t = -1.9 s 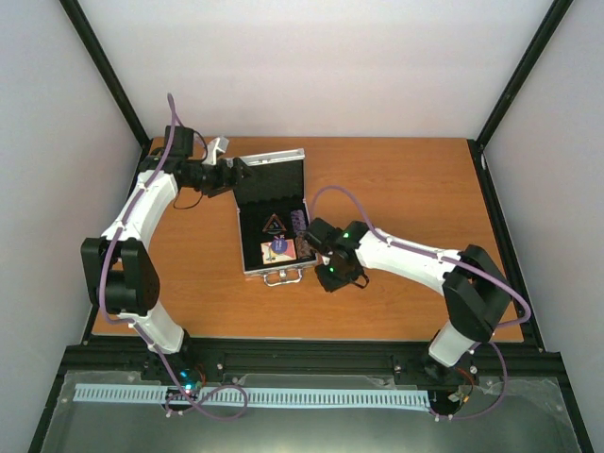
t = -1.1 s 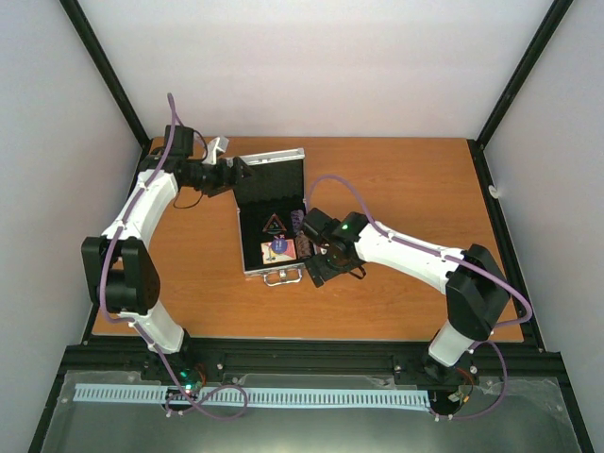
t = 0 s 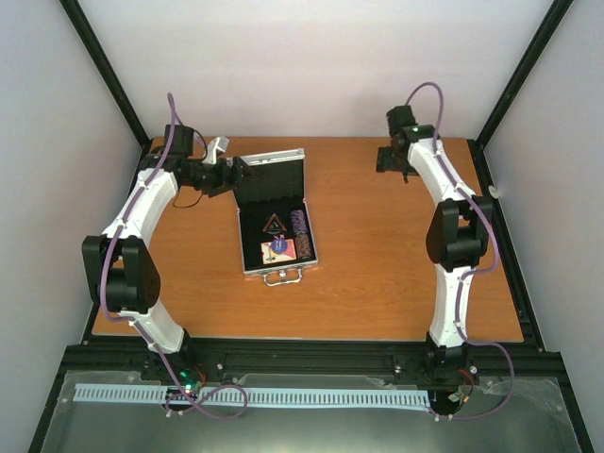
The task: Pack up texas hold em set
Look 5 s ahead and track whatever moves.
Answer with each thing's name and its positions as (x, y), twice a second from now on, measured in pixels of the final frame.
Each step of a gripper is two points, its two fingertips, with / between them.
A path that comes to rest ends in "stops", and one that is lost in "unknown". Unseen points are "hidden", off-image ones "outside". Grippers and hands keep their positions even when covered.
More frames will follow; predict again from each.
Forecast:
robot's left gripper: (236, 185)/(257, 176) (237, 189)/(258, 178) (238, 190)/(259, 178) (238, 190)/(259, 179) (238, 191)/(260, 179) (239, 186)/(260, 174) (237, 182)/(259, 172) (235, 189)/(257, 179) (231, 183)/(253, 176) (219, 159)/(244, 153) (217, 151)/(243, 144)
robot's right gripper: (387, 168)/(419, 172) (440, 153)/(463, 173) (459, 158)/(473, 184) (477, 180)/(486, 207) (494, 166)/(502, 195) (475, 164)/(492, 188) (351, 171)/(381, 176) (339, 187)/(369, 188) (315, 178)/(342, 180) (296, 150)/(321, 154) (297, 166)/(321, 170)

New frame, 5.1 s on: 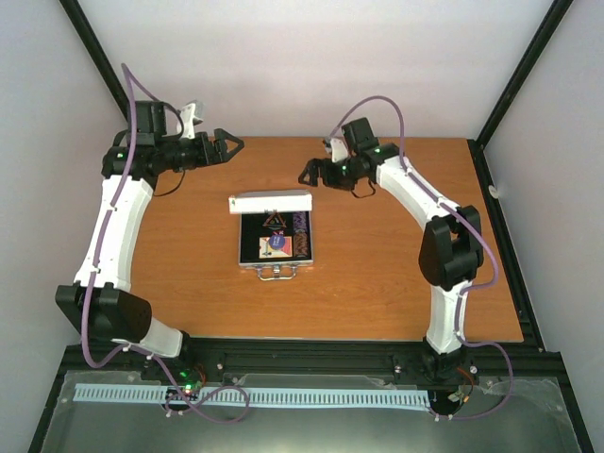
robot's left gripper: (217, 151)/(243, 144) (220, 159)/(245, 152) (236, 188)/(261, 178) (256, 226)/(282, 218) (254, 236)/(279, 230) (260, 233)/(284, 229) stops
robot's right gripper: (299, 181)/(325, 185) (308, 193)/(335, 196) (302, 253)/(330, 246) (290, 291)/(315, 283) (269, 280)/(291, 281) (262, 273)/(278, 278) (269, 275)/(283, 282) (268, 277)/(278, 282) (270, 275)/(277, 279) (278, 275)/(278, 275) (279, 271)/(279, 271)

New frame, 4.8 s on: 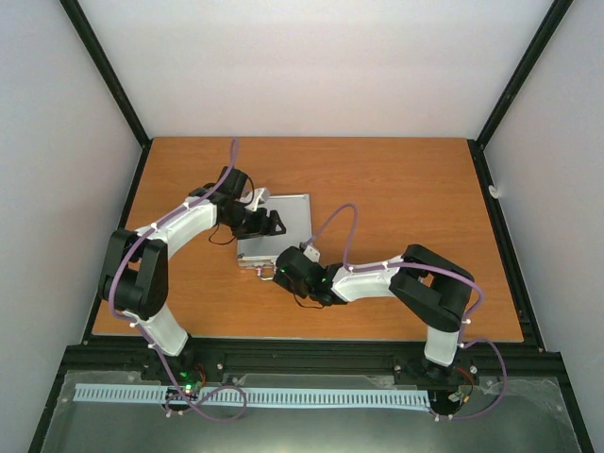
robot's left gripper: (263, 234)/(286, 232) (263, 234)/(286, 232) (263, 235)/(286, 232) (263, 235)/(286, 232) (263, 236)/(286, 233) (263, 236)/(286, 233) (263, 237)/(286, 234) (263, 241)/(286, 236) (260, 238)/(283, 233) (259, 226)/(282, 220) (267, 205)/(289, 198)
robot's right gripper: (279, 273)/(279, 273) (277, 266)/(277, 266) (268, 276)/(287, 287) (258, 270)/(275, 284) (260, 267)/(276, 281) (262, 263)/(279, 275) (261, 259)/(279, 269) (264, 249)/(282, 258) (260, 248)/(279, 256) (263, 250)/(283, 256) (258, 262)/(281, 266)

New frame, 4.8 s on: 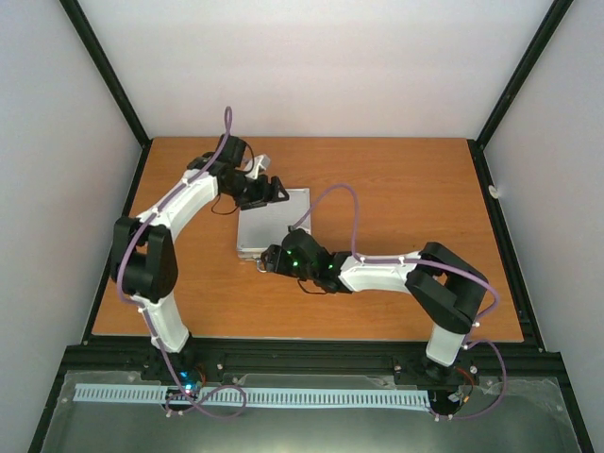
robot's left gripper: (265, 203)/(287, 197) (268, 208)/(289, 201) (263, 215)/(284, 207) (263, 215)/(284, 207) (264, 214)/(285, 207) (265, 215)/(286, 207) (266, 217)/(285, 208) stops
robot's right gripper: (262, 256)/(283, 261) (251, 264)/(274, 266) (248, 264)/(272, 267) (248, 262)/(270, 265) (252, 255)/(275, 258) (277, 254)/(302, 258) (296, 257)/(322, 261) (306, 264)/(307, 264) (286, 262)/(286, 262) (284, 255)/(284, 255) (285, 253)/(285, 253)

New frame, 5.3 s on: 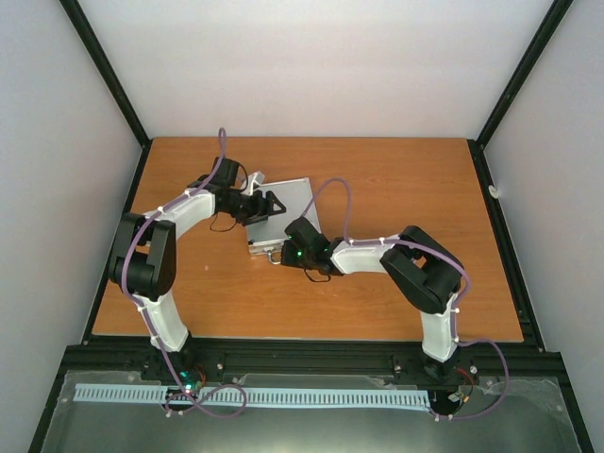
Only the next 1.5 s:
robot's left gripper: (267, 220)/(286, 212) (269, 220)/(287, 212) (263, 216)/(288, 207) (237, 152)/(269, 148)
robot's right gripper: (286, 254)/(286, 254) (290, 252)/(290, 252) (298, 239)/(332, 238) (337, 237)/(375, 236)

